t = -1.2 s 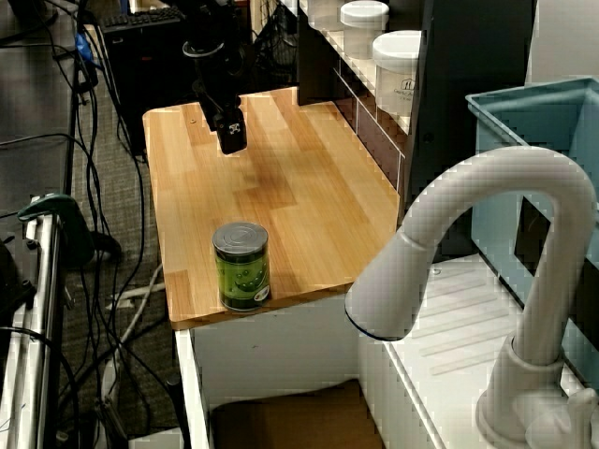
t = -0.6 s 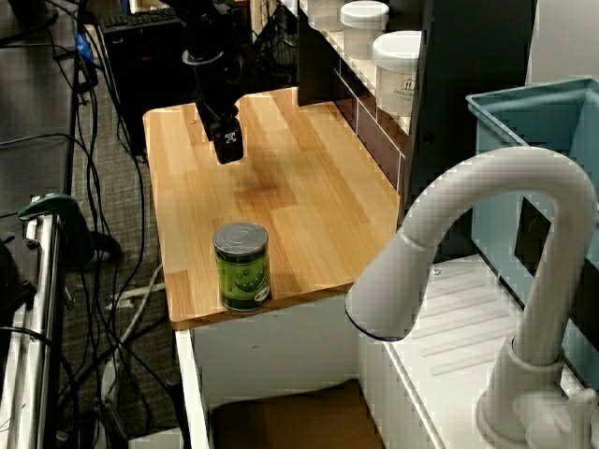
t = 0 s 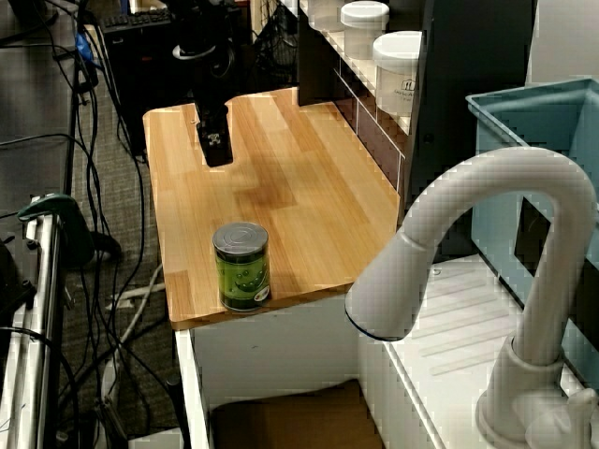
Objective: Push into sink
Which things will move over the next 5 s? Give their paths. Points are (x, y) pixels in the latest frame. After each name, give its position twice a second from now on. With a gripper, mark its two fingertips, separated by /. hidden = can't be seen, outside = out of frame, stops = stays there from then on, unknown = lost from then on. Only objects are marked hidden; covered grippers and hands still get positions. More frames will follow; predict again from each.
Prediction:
green tin can: (242, 266) (242, 266) (242, 266) (245, 273) (286, 401) (307, 403) (327, 405) (335, 406) stops
black robot gripper: (220, 166)/(219, 159) (201, 194)/(201, 187) (220, 226)/(220, 218) (230, 241)/(231, 233) (226, 283)/(227, 273) (228, 300)/(229, 291) (229, 318)/(231, 308) (229, 325)/(231, 316) stops

